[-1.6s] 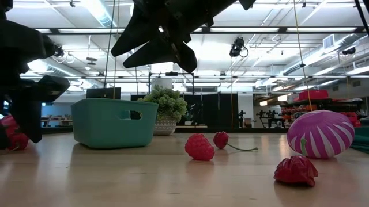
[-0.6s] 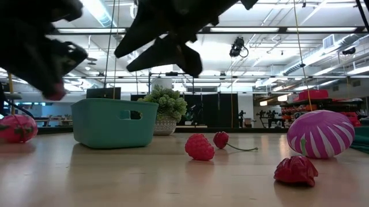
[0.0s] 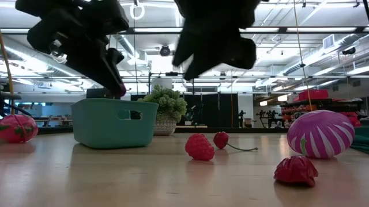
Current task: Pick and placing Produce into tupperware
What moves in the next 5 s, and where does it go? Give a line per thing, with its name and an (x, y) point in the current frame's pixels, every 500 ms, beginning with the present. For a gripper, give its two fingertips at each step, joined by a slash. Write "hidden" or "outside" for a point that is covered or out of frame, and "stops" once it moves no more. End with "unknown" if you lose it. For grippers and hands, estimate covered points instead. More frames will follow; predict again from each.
red cherry with stem: (222, 140) (222, 140) (222, 140) (224, 140) (228, 140) (214, 135) (166, 106) (135, 79) hidden hidden hidden
teal plastic bin: (115, 123) (115, 123) (115, 123) (115, 123) (115, 123) (115, 123) (108, 123) stops
robot's left gripper: (121, 90)/(118, 90) (124, 92)/(117, 91) (124, 92)/(117, 91) (124, 92)/(117, 91) (124, 92)/(118, 91) (120, 62)/(115, 59) (96, 27)/(91, 22) (90, 31)/(85, 27) (89, 30)/(86, 27) (88, 33)/(84, 29) (86, 35)/(83, 31)
robot's right gripper: (173, 65)/(184, 79) (214, 105)/(226, 111) (231, 126)/(242, 129) (212, 137)/(223, 139) (214, 149)/(225, 150) (211, 146)/(215, 147) (151, 105)/(156, 107) (123, 67)/(127, 70) (119, 95)/(128, 101) (65, 3)/(80, 35) outside/(187, 39)

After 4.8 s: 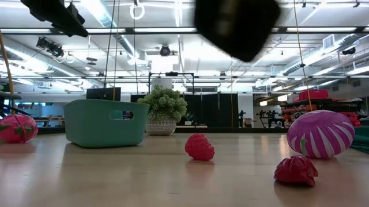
wrinkled red pepper: (296, 170) (297, 169) (298, 167) (288, 163) (259, 154) (248, 149) (260, 150) (266, 150) (249, 134) (167, 75) (125, 70)
purple striped onion: (321, 134) (321, 134) (321, 134) (321, 134) (319, 134) (317, 133) (318, 133) (327, 134) (338, 135) (320, 133) (318, 133)
robot's right gripper: outside (260, 79)/(262, 122) (291, 158)/(283, 162) (276, 166)/(265, 159) (219, 148)/(218, 140) (221, 156)/(222, 150) (253, 162)/(248, 153) (251, 160)/(250, 158) (226, 147)/(226, 147) (159, 69)/(159, 69) (118, 68)/(118, 68)

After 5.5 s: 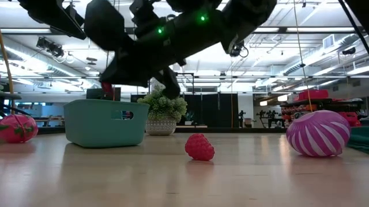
red raspberry: (199, 147) (199, 147) (199, 147) (199, 147) (199, 147) (198, 148) (200, 147) (197, 146) (180, 134) (160, 89) hidden
robot's right gripper: (103, 79)/(104, 80) (85, 71)/(96, 81) outside/(128, 22) (183, 121)/(196, 127) (182, 129)/(197, 132) (188, 139)/(203, 143) (181, 161)/(197, 161) (182, 162)/(194, 162) (161, 133)/(173, 135) (145, 88)/(155, 91) (121, 93)/(130, 97)

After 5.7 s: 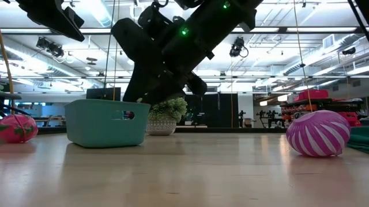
purple striped onion: (318, 133) (318, 133) (318, 133) (318, 133) (318, 133) (318, 133) (323, 134) (293, 123) (229, 98) (141, 67) (151, 89)
teal plastic bin: (107, 123) (122, 123) stops
robot's left gripper: (82, 39)/(79, 38) (82, 39)/(79, 37) (83, 39)/(79, 37) (82, 40)/(79, 38) (82, 40)/(79, 38) (82, 40)/(79, 38) (82, 40)/(79, 38) (82, 40)/(79, 38) (82, 39)/(79, 38) (83, 40)/(80, 38) (84, 53)/(81, 52)
robot's right gripper: (125, 101)/(140, 105) (110, 91)/(128, 112) outside/(110, 11) (173, 17)/(184, 45) (312, 64)/(320, 89) (299, 98)/(310, 106) (327, 155)/(331, 147) (312, 157)/(320, 150) (206, 106)/(230, 114) (116, 62)/(138, 78) (127, 86)/(149, 99)

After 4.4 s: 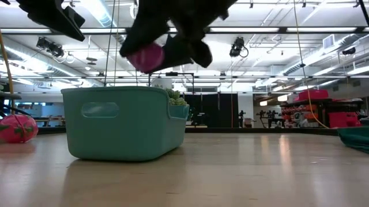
purple striped onion: (145, 56) (149, 85) hidden hidden hidden hidden hidden hidden hidden hidden hidden
pink dragon fruit: (17, 128) (17, 128) (17, 128) (17, 128) (17, 128) (17, 128) (17, 128) (17, 128) (17, 128) (47, 127) (64, 128)
robot's left gripper: (83, 39)/(80, 37) (85, 49)/(82, 48) (62, 55)/(51, 52) (24, 51)/outside (45, 98)/(11, 103) (34, 101)/outside (43, 99)/(14, 100) (18, 102)/outside (23, 105)/outside (35, 117)/(11, 123) (60, 112)/(42, 119)
robot's right gripper: (122, 52)/(143, 69) (128, 86)/(149, 97) (130, 89)/(151, 99) (131, 90)/(152, 99) outside/(155, 27) outside outside/(161, 1) outside/(160, 6) stops

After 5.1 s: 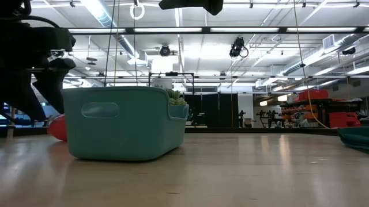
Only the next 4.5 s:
pink dragon fruit: (67, 128) hidden hidden hidden (99, 50) (114, 69) (108, 110) (105, 118) stops
robot's left gripper: (63, 111)/(44, 118) (72, 119)/(57, 124) (78, 135)/(66, 141) (103, 110)/(94, 111) (118, 63)/(101, 49) (135, 81)/(114, 71) (135, 93)/(112, 86) (76, 26)/outside outside outside
robot's right gripper: outside/(160, 6) outside/(160, 6) outside/(160, 6) outside/(160, 6) outside/(171, 8) stops

